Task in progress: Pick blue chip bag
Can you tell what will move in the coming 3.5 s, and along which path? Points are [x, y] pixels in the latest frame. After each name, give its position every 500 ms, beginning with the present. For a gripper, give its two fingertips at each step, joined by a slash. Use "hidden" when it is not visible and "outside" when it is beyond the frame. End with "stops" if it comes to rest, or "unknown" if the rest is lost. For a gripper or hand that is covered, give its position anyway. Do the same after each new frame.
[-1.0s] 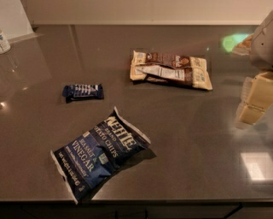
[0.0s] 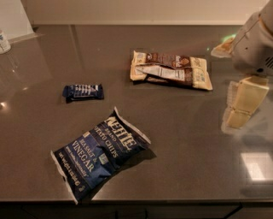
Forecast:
blue chip bag: [98, 153] [98, 153] [98, 153] [98, 153] [98, 153] [98, 153] [99, 154] [97, 132]
robot gripper: [227, 131]/[213, 53] [194, 143]/[173, 67] [161, 155]/[136, 81] [148, 159]/[123, 94] [135, 163]/[109, 106] [124, 161]/[103, 119] [119, 148]/[109, 132] [117, 125]/[109, 111]

